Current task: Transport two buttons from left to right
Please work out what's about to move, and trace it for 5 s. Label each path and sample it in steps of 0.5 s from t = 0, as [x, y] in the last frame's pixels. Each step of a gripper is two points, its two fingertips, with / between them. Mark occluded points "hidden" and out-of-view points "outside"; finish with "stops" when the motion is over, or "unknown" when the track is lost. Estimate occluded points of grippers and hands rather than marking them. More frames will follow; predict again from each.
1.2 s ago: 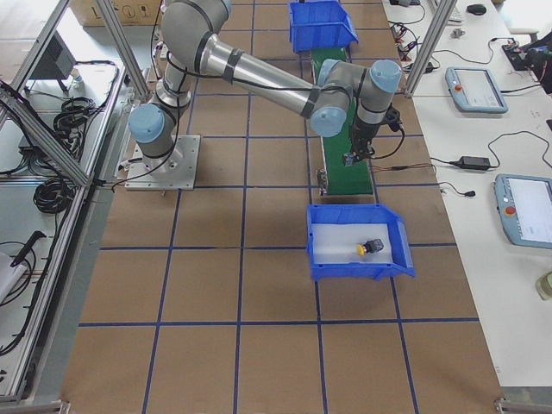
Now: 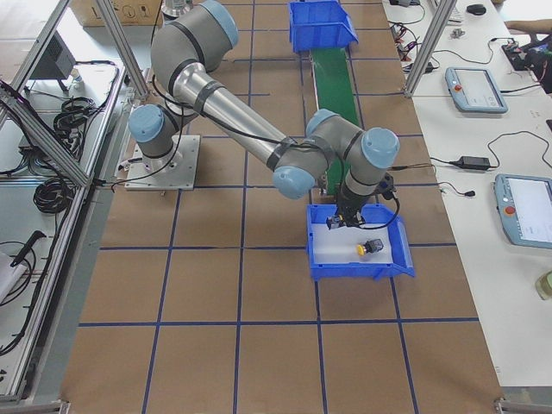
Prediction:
red-capped black push button: [338, 222] [340, 228] [342, 234] [344, 240] [346, 245] stops
robot's right gripper: [339, 216]/[344, 225] [344, 228]/[348, 236] [344, 232]/[348, 240] [343, 233]/[347, 242] [343, 234]/[347, 243] [341, 227]/[351, 248] [347, 215]/[358, 237] [360, 166]/[376, 185] [362, 97]/[374, 114] [334, 53]/[343, 70] [311, 45]/[315, 62]

